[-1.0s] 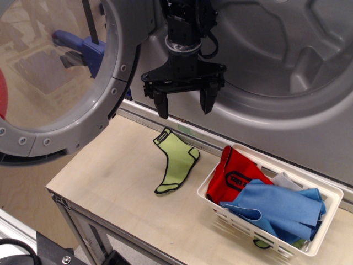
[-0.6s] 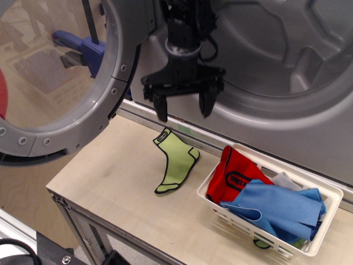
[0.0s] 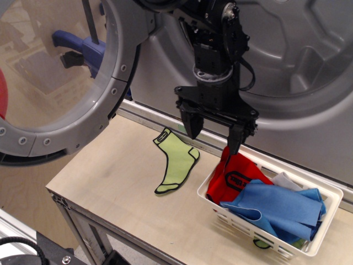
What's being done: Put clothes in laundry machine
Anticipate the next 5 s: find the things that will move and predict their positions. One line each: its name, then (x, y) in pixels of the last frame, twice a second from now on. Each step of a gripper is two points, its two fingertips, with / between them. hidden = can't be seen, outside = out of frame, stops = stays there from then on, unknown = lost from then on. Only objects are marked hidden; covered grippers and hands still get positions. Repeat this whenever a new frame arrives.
cornflower blue cloth: (279, 208) (279, 208) (279, 208) (279, 209) (279, 213) (280, 212) (280, 211) (272, 174) (267, 128) (261, 76) (269, 55)
white plastic laundry basket: (270, 202) (270, 202) (270, 202) (270, 202) (269, 204) (271, 201) (271, 199) (268, 193) (266, 190) stops
bright blue cloth with white edging: (275, 214) (275, 214) (275, 214) (275, 214) (275, 217) (276, 215) (279, 213) (275, 203) (274, 197) stops
light grey cloth: (286, 184) (286, 184) (286, 184) (286, 184) hidden hidden hidden hidden (274, 175) stops
green sock with black trim: (281, 241) (281, 241) (281, 241) (281, 241) (280, 242) (281, 240) (282, 238) (283, 229) (283, 223) stops
black robot gripper: (193, 138)/(233, 154) (208, 142)/(232, 171) (218, 156)/(234, 189) (239, 174)/(254, 209) (250, 198)/(271, 230) (257, 205)/(274, 225) (265, 209)/(273, 216) (249, 176)/(258, 183) (237, 136)/(247, 142) (234, 91)/(243, 96) (246, 71)/(255, 74)

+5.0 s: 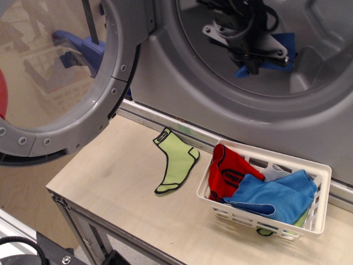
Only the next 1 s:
cornflower blue cloth: (269, 55) (274, 46) (276, 49)
black robot gripper: (246, 71)/(255, 74) (253, 62)/(262, 65) (252, 67)/(269, 72)

